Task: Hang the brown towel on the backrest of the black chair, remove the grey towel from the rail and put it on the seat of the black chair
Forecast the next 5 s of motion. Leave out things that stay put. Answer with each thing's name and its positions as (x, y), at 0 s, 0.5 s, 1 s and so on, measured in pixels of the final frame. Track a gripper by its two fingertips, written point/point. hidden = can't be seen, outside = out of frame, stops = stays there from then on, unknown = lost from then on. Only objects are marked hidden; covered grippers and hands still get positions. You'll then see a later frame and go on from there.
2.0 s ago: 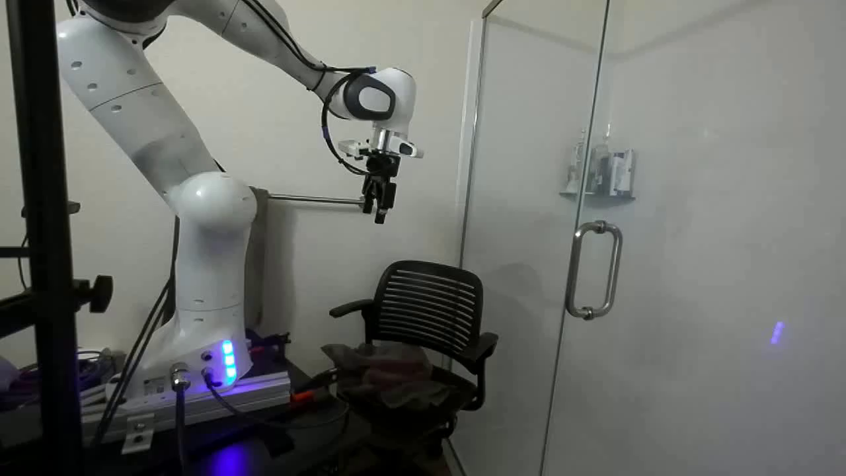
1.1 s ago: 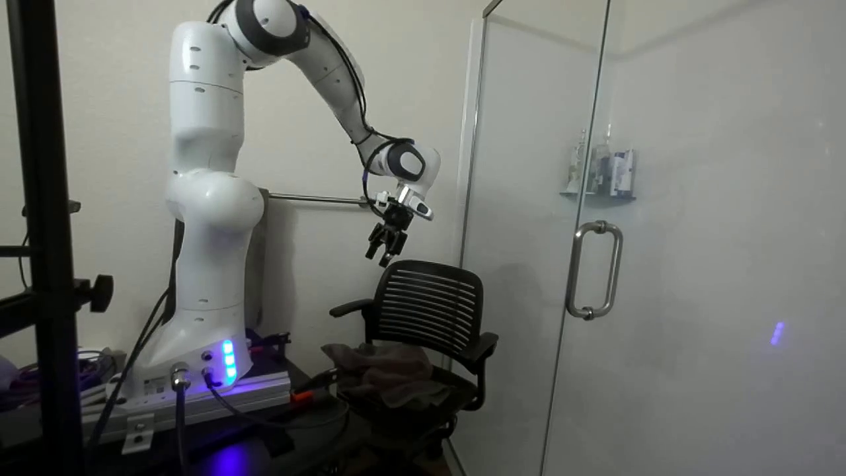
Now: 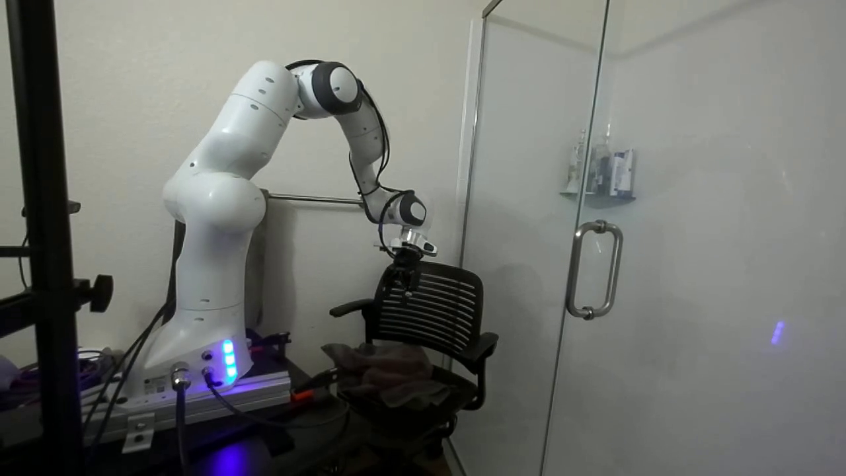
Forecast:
gripper: (403, 305)/(386, 300) (389, 317)/(369, 315) (391, 321)/(372, 317) (381, 340)/(363, 329) (374, 343)/(357, 331) (363, 348)/(349, 335) (357, 352)/(344, 338) (355, 359)/(342, 345) (361, 359)/(348, 346) (358, 359)/(348, 348) (354, 357)/(351, 354)

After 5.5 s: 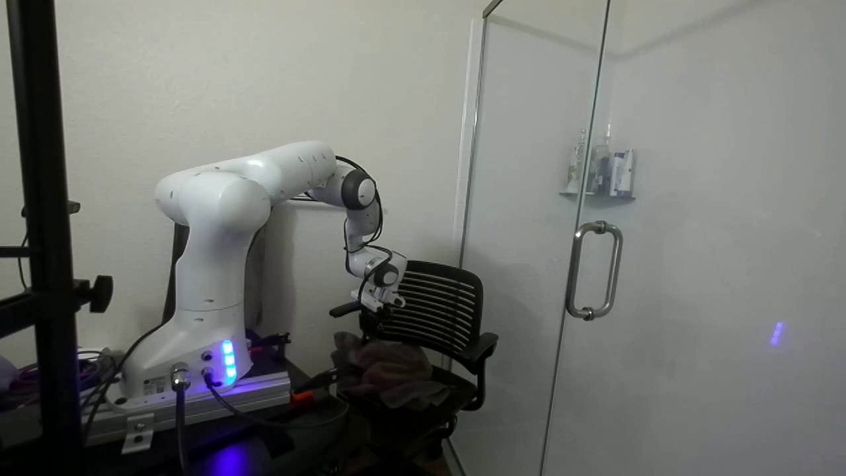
brown towel: (382, 362) (381, 345) (374, 319) (372, 310) (391, 275) (416, 233) (433, 206) (437, 184) (459, 198) (465, 203) (457, 199)
gripper: (363, 344)/(362, 343) (366, 306)/(365, 306) (371, 265)/(370, 266) (363, 256)/(362, 256) (382, 218)/(381, 219) (404, 153)/(404, 153) (436, 144)/(436, 145) (440, 106)/(439, 107) (459, 125)/(459, 125) (463, 132)/(463, 133) (459, 138)/(459, 138)

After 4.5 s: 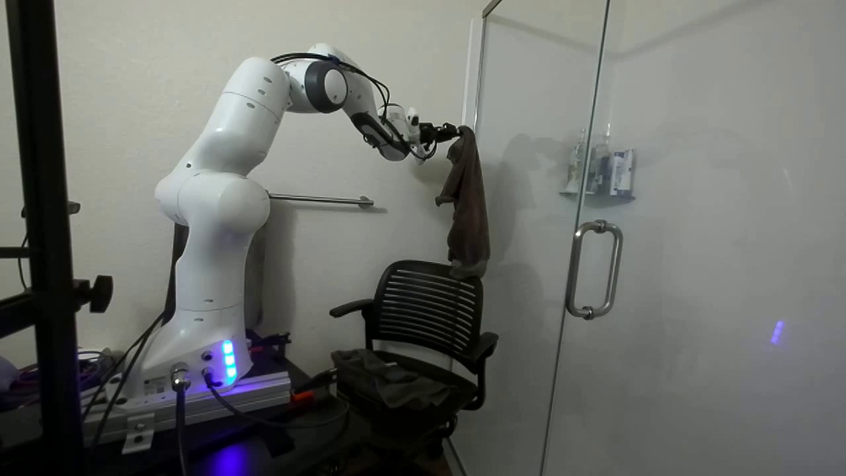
brown towel: (465, 204) (456, 199) (448, 194) (450, 194) (454, 202) (453, 223) (446, 240) (434, 249) (426, 261) (430, 293) (442, 319)
gripper: (463, 134)/(463, 134) (458, 138)/(457, 138) (444, 123)/(443, 124) (452, 131)/(452, 131) (456, 131)/(455, 131) (453, 158)/(452, 159) (437, 184)/(437, 184) (418, 205)/(418, 205) (410, 222)/(409, 221) (410, 228)/(410, 226) (419, 217)/(416, 215)

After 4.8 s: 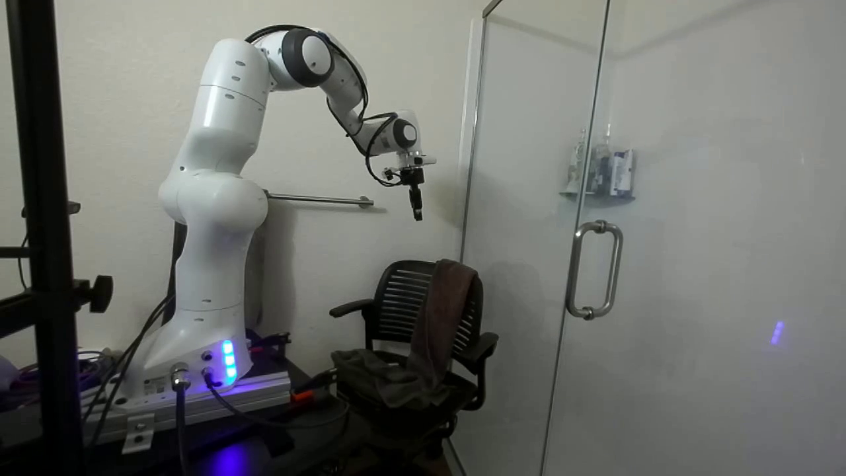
gripper: (419, 221)/(417, 219) (417, 219)/(414, 215) (392, 228)/(385, 220) (346, 209)/(335, 204) (339, 201)/(323, 200) (341, 217)/(321, 216) (330, 228)/(307, 231) (312, 184)/(287, 194) (300, 151)/(282, 170) (278, 141)/(268, 163) (264, 137)/(256, 155)

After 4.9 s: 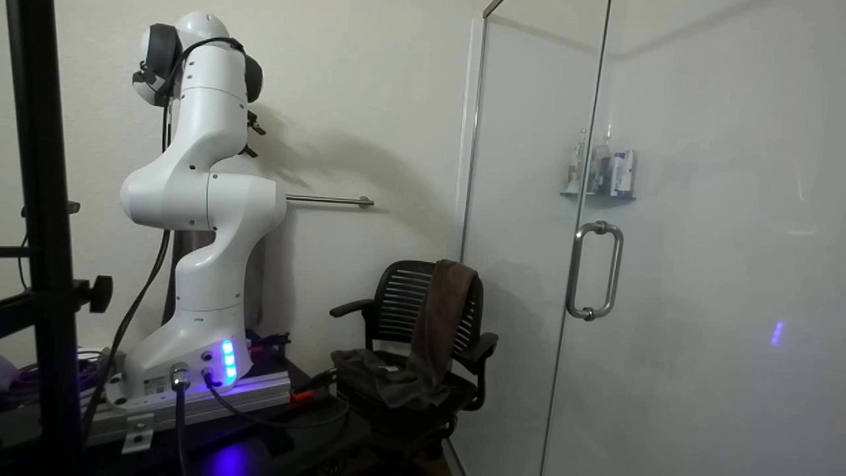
gripper: (264, 135)/(256, 155) (269, 139)/(260, 156) (256, 139)/(242, 148) (247, 142)/(230, 147) (223, 147)/(206, 144) (215, 156)/(199, 152) (190, 174)/(174, 175) (204, 173)/(188, 183) (196, 173)/(181, 183) (199, 178)/(179, 187) (247, 173)/(223, 177)

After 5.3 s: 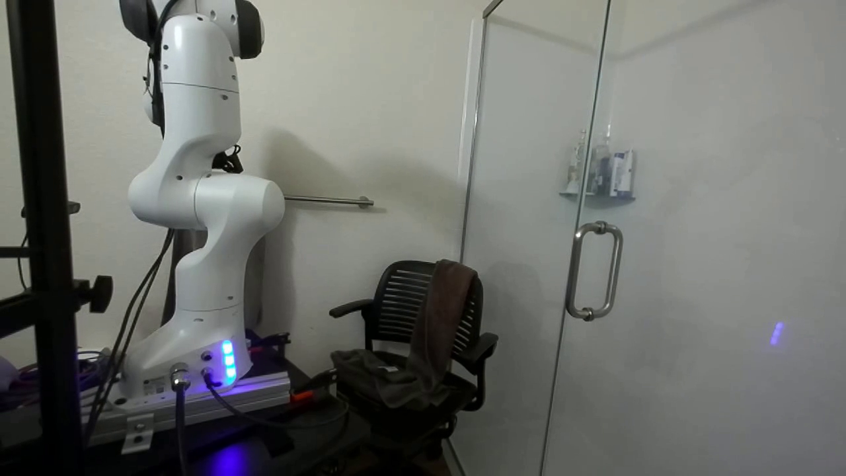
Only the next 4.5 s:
gripper: (237, 183)/(211, 183) (248, 187)/(223, 187) (252, 195)/(227, 191) (244, 198)/(226, 194) (238, 197)/(227, 196) (241, 198)/(217, 195) (243, 193)/(217, 193) (245, 200)/(224, 199) (236, 200)/(228, 200) (236, 191)/(233, 192)

